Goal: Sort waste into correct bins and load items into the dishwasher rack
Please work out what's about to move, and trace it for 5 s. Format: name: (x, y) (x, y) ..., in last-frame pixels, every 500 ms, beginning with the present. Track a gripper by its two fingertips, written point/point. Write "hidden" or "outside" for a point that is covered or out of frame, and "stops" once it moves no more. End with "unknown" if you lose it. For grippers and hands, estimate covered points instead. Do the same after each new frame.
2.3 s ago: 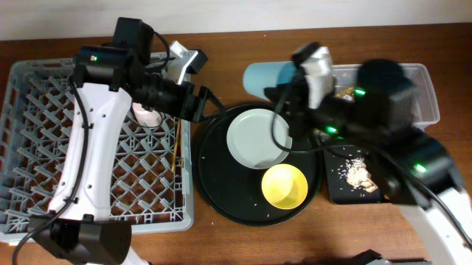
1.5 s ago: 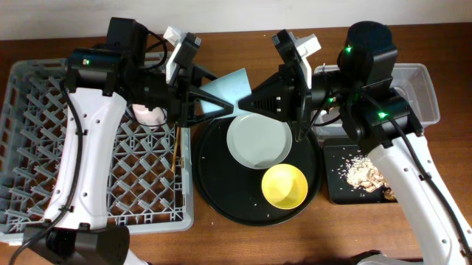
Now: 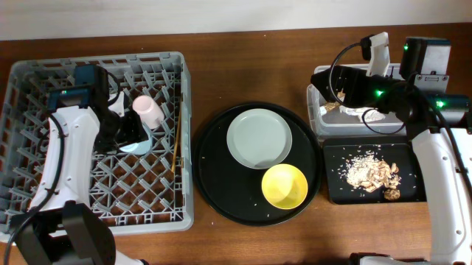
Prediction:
light blue cup: (138, 141) (144, 142) (149, 143) stops
yellow bowl: (285, 186) (285, 186) (285, 186) (285, 186) (285, 186) (283, 185) (273, 169) (233, 155) (178, 167) (172, 171) (166, 175)
robot's left gripper: (126, 144)/(145, 138) (118, 147)/(153, 135) (92, 138)/(136, 126) (180, 144)/(190, 146) (299, 199)/(308, 207) (300, 192)/(308, 199) (297, 198)/(297, 198) (228, 147)/(228, 147) (170, 161)/(170, 161) (157, 166)/(157, 166) (111, 160)/(119, 147)
robot's right gripper: (313, 78)/(341, 83) (313, 79)/(341, 83) (305, 93)/(326, 100) (323, 95)/(357, 103) (371, 85)/(404, 102) stops

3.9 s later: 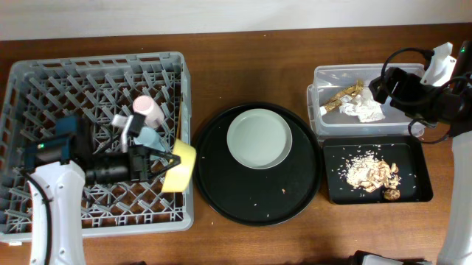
yellow bowl: (179, 166) (173, 170) (167, 174) (161, 178) (157, 181) (152, 184) (148, 186) hidden (148, 186) stops
pale grey plate: (259, 138) (259, 138) (259, 138) (259, 138) (259, 138) (259, 138) (259, 138) (259, 138) (253, 131) (223, 96) (194, 62)
robot's left gripper: (179, 159)/(179, 159) (166, 165)/(166, 165) (122, 172)/(131, 159) (196, 159)/(196, 159) (156, 178)/(156, 178) (132, 179)/(133, 179) (160, 169)/(162, 168) (261, 114)/(285, 122) (288, 147)/(297, 152) (290, 153)/(290, 153) (242, 58)/(242, 58)

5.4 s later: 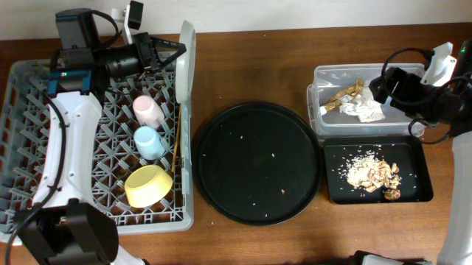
pale grey plate: (186, 62) (175, 73) (170, 81) (178, 79) stops
robot's left gripper: (184, 48)/(184, 48) (171, 50)/(171, 50) (160, 69)/(164, 56) (96, 68)/(109, 44) (59, 86)/(82, 57) (59, 86)/(82, 57) (59, 86)/(82, 57) (59, 86)/(82, 57) (79, 67)/(121, 48) (97, 180)/(132, 166) (112, 173)/(149, 165)
robot's right gripper: (371, 85)/(404, 102) (371, 85)/(404, 102) (371, 85)/(404, 102) (371, 85)/(404, 102) (337, 95)/(376, 99) (343, 153)/(390, 142) (321, 165)/(358, 156) stops

